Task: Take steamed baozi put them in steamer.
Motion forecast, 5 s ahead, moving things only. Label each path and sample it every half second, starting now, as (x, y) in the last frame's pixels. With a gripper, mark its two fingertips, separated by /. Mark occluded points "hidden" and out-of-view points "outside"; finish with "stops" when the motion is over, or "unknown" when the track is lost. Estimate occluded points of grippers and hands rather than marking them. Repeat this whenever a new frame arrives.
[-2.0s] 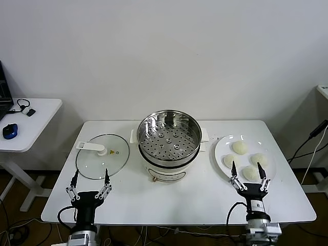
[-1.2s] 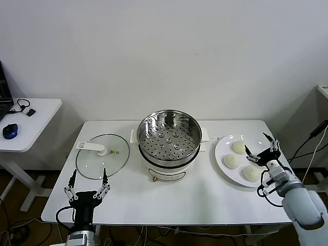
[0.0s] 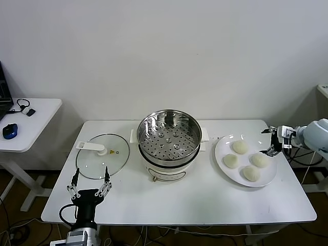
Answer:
white steamed baozi: (240, 147) (240, 147) (240, 147) (239, 147) (239, 146) (238, 145) (238, 144) (228, 135) (211, 121) (189, 119) (173, 120)
robot's left gripper: (79, 165)/(106, 164) (78, 167)/(105, 165) (78, 167)/(105, 166) (80, 166)/(106, 165) (79, 167)/(105, 166) (77, 166)/(103, 165) (76, 166)/(103, 165) (76, 165)/(103, 164) (74, 166)/(101, 164) (74, 165)/(101, 163) (72, 164)/(99, 161)
robot's right gripper: (263, 137)/(261, 155) (252, 137)/(252, 154) (242, 136)/(244, 152) (239, 137)/(241, 152) (239, 141)/(242, 156) (240, 141)/(243, 155) (239, 140)/(241, 152) (232, 126)/(238, 138) (204, 112)/(215, 124) (179, 113)/(192, 122) (165, 117)/(178, 124)

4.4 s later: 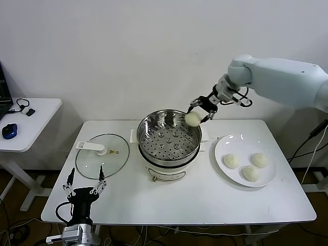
white steamed baozi: (193, 119) (175, 119) (168, 125) (167, 126) stops
robot's right gripper: (184, 113)/(197, 123) (167, 116)/(180, 123) (162, 122)/(174, 129) (160, 121)/(174, 130) (162, 119)/(178, 128) (174, 113)/(191, 123) (196, 111)/(211, 124) (221, 121)/(229, 137) (232, 137)/(239, 153) (235, 148)/(241, 164) (232, 154)/(238, 169)

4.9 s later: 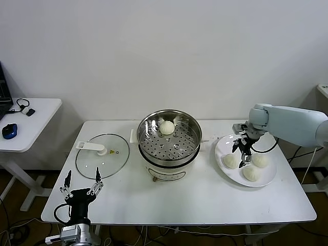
white steamed baozi: (232, 161) (231, 161) (231, 161) (230, 160) (229, 156) (225, 144) (211, 126) (184, 116) (166, 129) (160, 137) (158, 138)
robot's left gripper: (70, 168)/(97, 165) (70, 167)/(97, 164) (70, 167)/(97, 164) (70, 167)/(97, 163) (69, 166)/(96, 163) (69, 165)/(97, 162) (72, 163)/(99, 160) stops
robot's right gripper: (233, 153)/(239, 169) (231, 155)/(237, 171) (229, 153)/(234, 169) (229, 154)/(235, 169) (229, 155)/(234, 168) (227, 143)/(232, 155) (210, 117)/(216, 130) (182, 110)/(187, 122) (163, 126)/(168, 138) (157, 134)/(162, 146) (154, 132)/(160, 145)

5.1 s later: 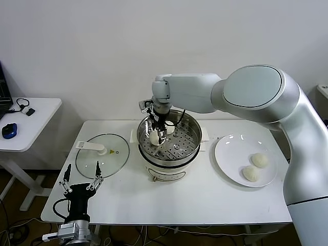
white steamed baozi: (251, 173) (251, 173) (251, 173) (251, 173) (251, 173) (251, 173) (251, 173) (252, 173) (247, 166) (241, 159) (222, 141)
robot's left gripper: (70, 161)/(98, 159) (68, 161)/(96, 159) (68, 163)/(96, 160) (70, 165)/(98, 162) (71, 168)/(99, 165) (70, 170)/(98, 166) (69, 170)/(98, 167) (70, 170)/(98, 167) (69, 170)/(97, 167) (69, 168)/(97, 165) (68, 165)/(96, 162)
robot's right gripper: (154, 131)/(160, 145) (157, 126)/(163, 141) (186, 120)/(194, 136) (221, 130)/(231, 146) (243, 147)/(253, 164) (247, 160)/(256, 177) (246, 163)/(254, 180) (249, 166)/(257, 183) (249, 167)/(255, 181) (245, 160)/(252, 173) (220, 133)/(230, 146)

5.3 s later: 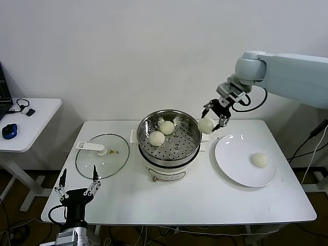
white steamed baozi: (206, 126) (188, 127) (177, 136) (172, 147) (171, 149) (170, 150) stops
robot's left gripper: (66, 166)/(95, 162) (65, 166)/(94, 163) (65, 168)/(93, 164) (64, 167)/(93, 163) (64, 167)/(93, 163) (63, 167)/(92, 163) (65, 165)/(94, 162) (66, 168)/(94, 164) (65, 172)/(93, 168) stops
robot's right gripper: (204, 120)/(214, 133) (182, 122)/(196, 133) (170, 133)/(185, 140) (165, 144)/(181, 149) (162, 147)/(180, 152) (168, 142)/(188, 148) (209, 129)/(226, 141) (246, 135)/(260, 150) (258, 144)/(269, 159) (261, 149)/(270, 165) (258, 152)/(266, 167)

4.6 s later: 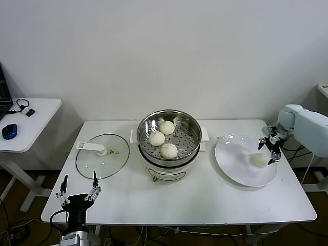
white steamed baozi: (260, 160) (260, 160) (260, 160) (259, 156) (247, 139) (218, 123) (191, 120) (186, 132) (186, 136) (186, 140) (186, 140)
robot's left gripper: (67, 172)/(95, 169) (65, 172)/(93, 169) (65, 173)/(93, 169) (64, 172)/(93, 168) (66, 170)/(94, 167) (70, 167)/(99, 164) (69, 166)/(98, 163) (68, 166)/(96, 164) (68, 166)/(97, 163) (68, 165)/(96, 162) (72, 164)/(100, 162)
robot's right gripper: (260, 150)/(269, 165) (258, 152)/(266, 167) (259, 154)/(266, 168) (260, 153)/(266, 165) (250, 137)/(257, 149) (221, 112)/(228, 125) (190, 112)/(196, 125) (187, 126)/(192, 138) (185, 130)/(191, 145) (184, 118)/(188, 135) (187, 105)/(182, 123)

